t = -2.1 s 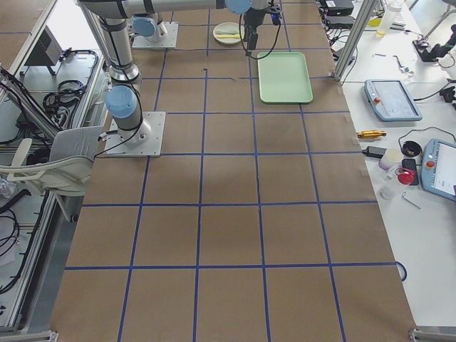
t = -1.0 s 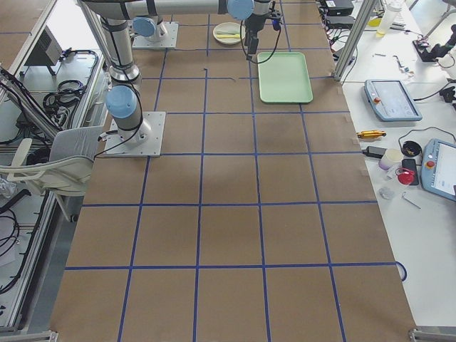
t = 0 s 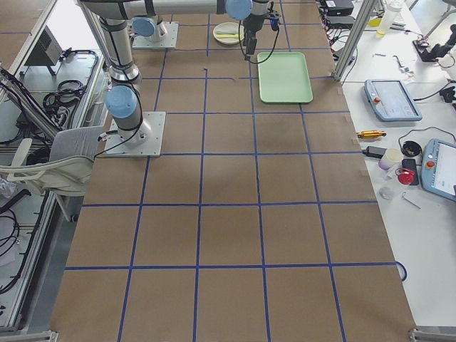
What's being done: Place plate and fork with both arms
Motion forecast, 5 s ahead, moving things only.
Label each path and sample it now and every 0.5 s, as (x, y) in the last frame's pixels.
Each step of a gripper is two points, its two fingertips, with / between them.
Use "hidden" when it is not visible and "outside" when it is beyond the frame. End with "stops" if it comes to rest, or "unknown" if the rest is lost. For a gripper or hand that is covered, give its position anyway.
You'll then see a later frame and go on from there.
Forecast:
cream round plate: (228, 33) (228, 33) (228, 33) (228, 33) (228, 33) (228, 33) (228, 33) (228, 33) (228, 33) (233, 31) (245, 28)
right gripper: (247, 60)/(249, 56) (247, 60)/(248, 56) (247, 60)/(248, 56) (247, 61)/(248, 57) (247, 63)/(248, 58) (246, 65)/(247, 61) (244, 69)/(245, 65) stops
left gripper: outside outside outside outside outside outside (227, 26)/(227, 22) (227, 26)/(227, 23) (227, 26)/(227, 24) (232, 25)/(232, 23) (242, 22)/(242, 20)

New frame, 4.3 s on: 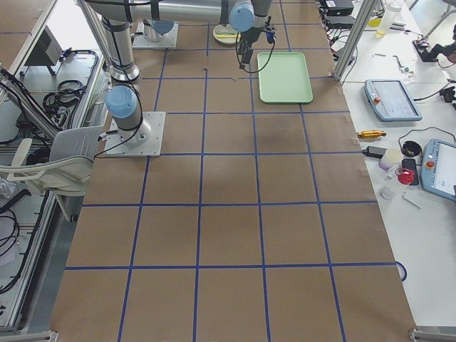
cream round plate: (228, 33) (240, 30) (251, 27) (263, 24) (271, 42) (278, 61) (282, 72) stops
yellow plastic fork: (228, 36) hidden hidden hidden hidden hidden (280, 76) stops
pale green spoon: (227, 32) hidden hidden hidden hidden hidden (277, 71) stops
right gripper: (242, 68)/(244, 64) (242, 68)/(244, 64) (242, 68)/(244, 64) (242, 68)/(244, 64) (242, 68)/(244, 64) (242, 68)/(244, 64) (246, 68)/(248, 64) (255, 67)/(256, 63) (269, 71)/(269, 66) (278, 73)/(278, 69) (282, 75)/(282, 71)
left gripper: (227, 26)/(227, 24) (238, 23)/(238, 21) (248, 20)/(248, 18) (259, 17)/(259, 15) (265, 34)/(265, 32) (271, 52)/(271, 50) (276, 60)/(276, 57) (278, 55)/(278, 52) (276, 42)/(276, 39) (264, 23)/(264, 20) (253, 10)/(254, 6)

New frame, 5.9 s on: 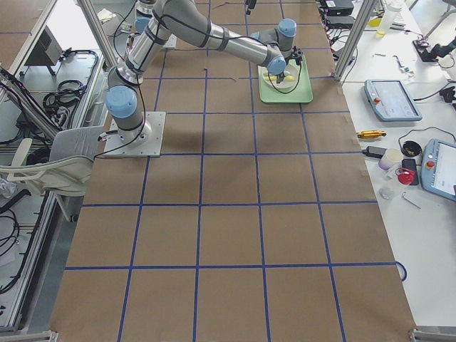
yellow plastic fork: (279, 78) (280, 78) (281, 78) (283, 78) (285, 78) (286, 82) (286, 91) (286, 98) stops
right gripper: (279, 82)/(279, 78) (279, 81)/(279, 78) (279, 80)/(279, 78) (280, 80)/(280, 78) (282, 80)/(282, 78) (283, 83)/(283, 81) (284, 88)/(284, 85) (283, 91)/(283, 87) (269, 77)/(270, 74) (255, 64)/(256, 60) (242, 51)/(244, 47)

